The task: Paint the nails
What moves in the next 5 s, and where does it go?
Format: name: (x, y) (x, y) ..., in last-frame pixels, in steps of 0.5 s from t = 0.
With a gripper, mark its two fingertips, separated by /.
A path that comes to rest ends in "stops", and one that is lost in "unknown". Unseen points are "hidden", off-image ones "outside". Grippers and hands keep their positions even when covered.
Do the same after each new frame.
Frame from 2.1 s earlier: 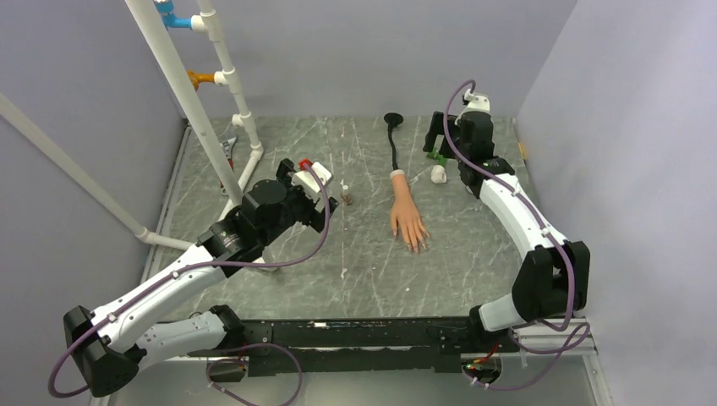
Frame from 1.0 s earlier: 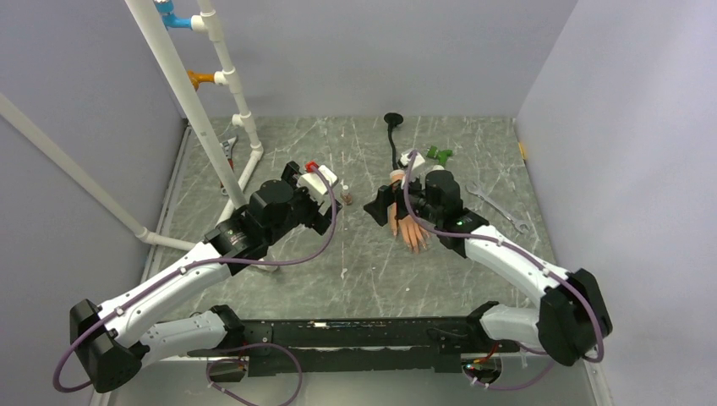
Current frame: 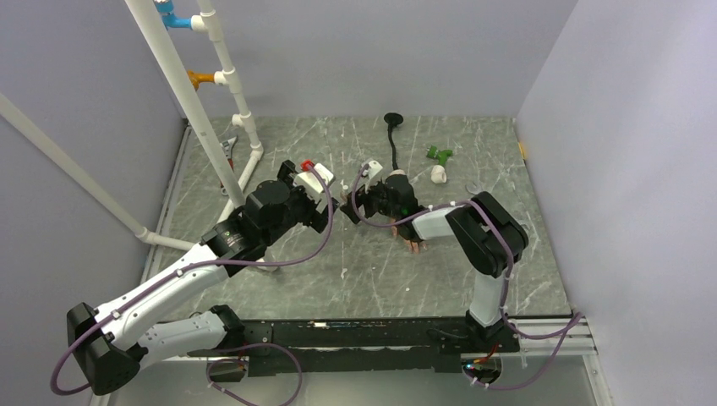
nail polish bottle with white cap: (346, 195) hidden hidden (346, 195) (347, 196) (356, 199) (369, 203) (376, 215) (378, 236) (378, 243) (379, 247)
robot's left gripper: (305, 179)/(334, 203) (304, 177)/(333, 202) (304, 178)/(333, 202) (304, 177)/(333, 201) (305, 178)/(333, 202) (321, 183)/(345, 211) (327, 191)/(349, 220) (339, 199)/(355, 231) (354, 223)/(357, 258) (358, 234)/(357, 264) (365, 240)/(360, 271)
robot's right gripper: (340, 208)/(357, 192) (337, 199)/(353, 189) (338, 202)/(350, 194) (341, 203)/(351, 197) (341, 201)/(346, 198) (356, 204)/(360, 201) (369, 204)/(374, 199) (370, 218)/(375, 213) (375, 245)/(378, 238) (374, 256)/(376, 249) (373, 260)/(374, 253)

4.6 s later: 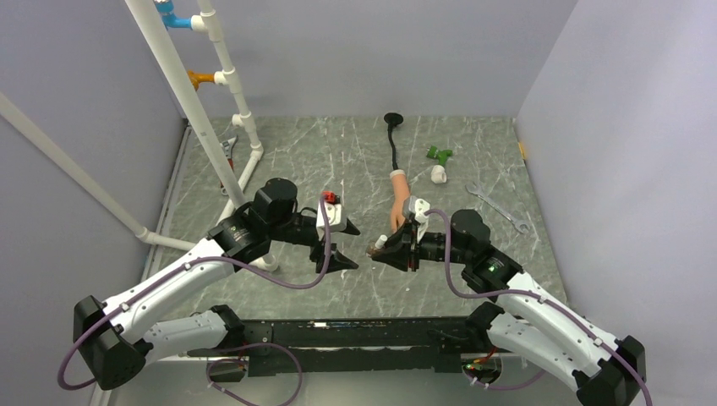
robot's left gripper: (359, 235)/(358, 266) (366, 241)/(360, 271) (378, 238)/(374, 267) (390, 220)/(385, 249) (383, 238)/(378, 260) (383, 238)/(379, 256) (384, 245)/(382, 252) (385, 243)/(381, 258) (385, 243)/(381, 258) (385, 244)/(383, 256) (383, 245)/(382, 251)

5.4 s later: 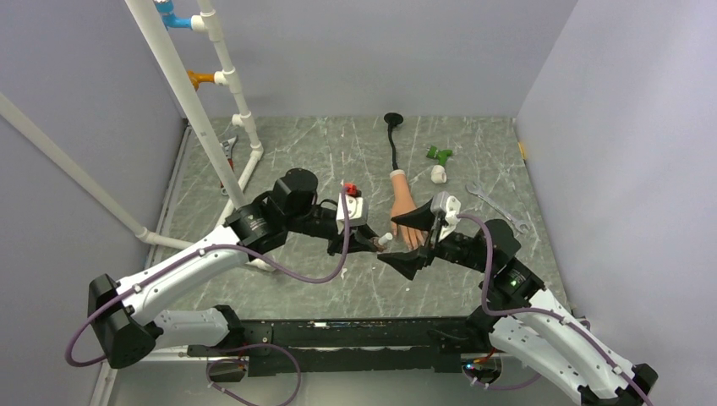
nail polish bottle with white cap: (382, 240) (379, 229) (377, 219) (376, 215) (375, 215) (375, 221) (374, 228) (370, 217) (368, 212) stops
robot's left gripper: (378, 242)/(377, 249) (375, 230)/(376, 237) (374, 221)/(375, 228) (372, 216)/(374, 222) (372, 216)/(374, 222) (371, 221)/(373, 227) (372, 233)/(373, 240) (364, 216)/(366, 223) (364, 219)/(366, 225) (365, 216)/(367, 221) (370, 215)/(372, 221)
robot's right gripper: (378, 254)/(391, 219) (383, 234)/(402, 206) (380, 218)/(399, 192) (374, 210)/(385, 196) (373, 210)/(377, 205) (372, 216)/(374, 212) (369, 245)/(375, 217) (377, 244)/(391, 212) (383, 237)/(400, 210) (387, 207)/(410, 199) (380, 191)/(398, 192)

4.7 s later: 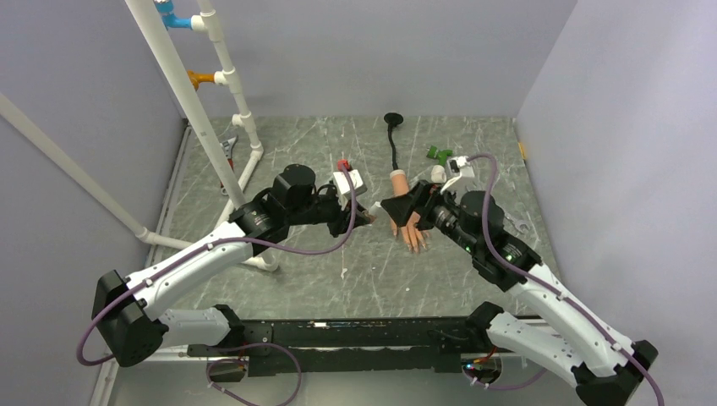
robot's right gripper: (383, 200)/(407, 200) (378, 195)/(390, 195) (370, 198)/(383, 198) (371, 201)/(376, 201) (370, 204)/(375, 203) (369, 213)/(372, 210) (362, 211)/(384, 201) (367, 195)/(384, 194) (371, 202)/(383, 202) (374, 206)/(378, 206) (376, 214)/(380, 213)

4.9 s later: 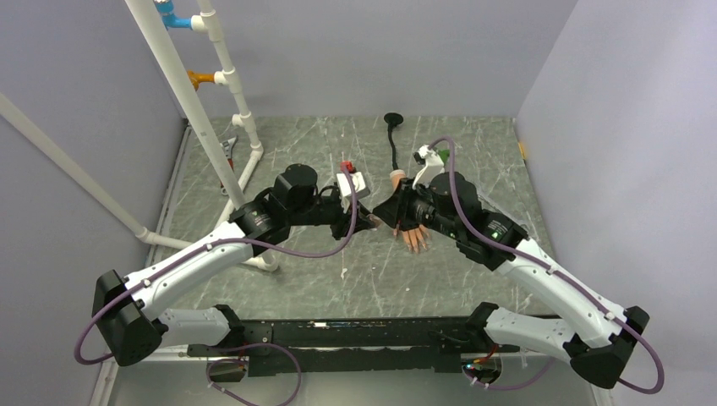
nail polish bottle with white cap: (375, 218) (376, 225) (378, 227) (375, 218) (374, 214) (373, 214) (373, 218) (373, 228) (373, 235) (375, 229) (377, 219)
robot's left gripper: (372, 218)/(374, 224) (373, 231)/(374, 237) (374, 229)/(375, 235) (371, 221)/(373, 227) (369, 216)/(371, 222) (369, 215)/(371, 221) (368, 217)/(370, 223) (369, 227)/(370, 233) (368, 238)/(368, 244) (369, 232)/(370, 238) (373, 221)/(374, 227)
robot's right gripper: (375, 210)/(379, 209) (374, 225)/(378, 221) (365, 221)/(387, 205) (379, 202)/(405, 201) (371, 205)/(386, 206) (370, 207)/(379, 207) (373, 210)/(378, 209) (374, 222)/(378, 219) (369, 239)/(376, 228) (373, 233)/(393, 211) (379, 215)/(402, 199)

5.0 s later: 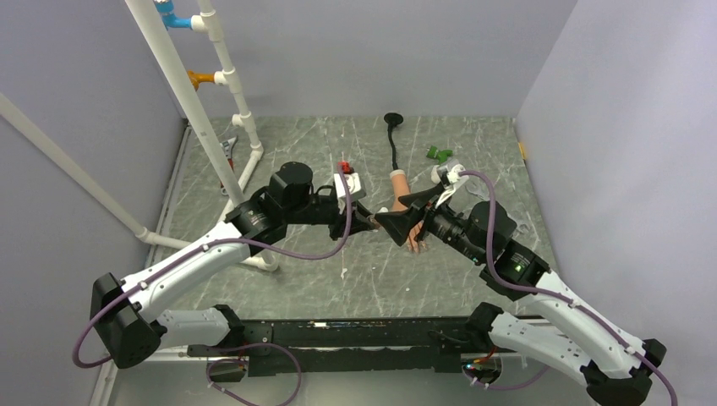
nail polish bottle with white cap: (378, 218) (378, 216) (380, 219) (380, 236) (381, 238) (375, 212) (372, 209) (371, 210) (371, 217) (371, 226) (373, 224)
robot's left gripper: (373, 220)/(375, 226) (374, 218)/(375, 224) (375, 222)/(376, 228) (375, 236)/(374, 242) (374, 239)/(374, 246) (371, 217)/(372, 224) (369, 210)/(370, 216) (368, 209)/(370, 215) (367, 211)/(368, 217) (367, 226)/(367, 232) (369, 227)/(369, 233)
robot's right gripper: (376, 214)/(398, 197) (370, 209)/(384, 196) (369, 215)/(373, 211) (370, 231)/(373, 222) (367, 236)/(383, 204) (369, 218)/(387, 192) (374, 197)/(392, 190) (370, 196)/(379, 193) (368, 201)/(372, 198) (367, 219)/(369, 213) (361, 236)/(373, 209)

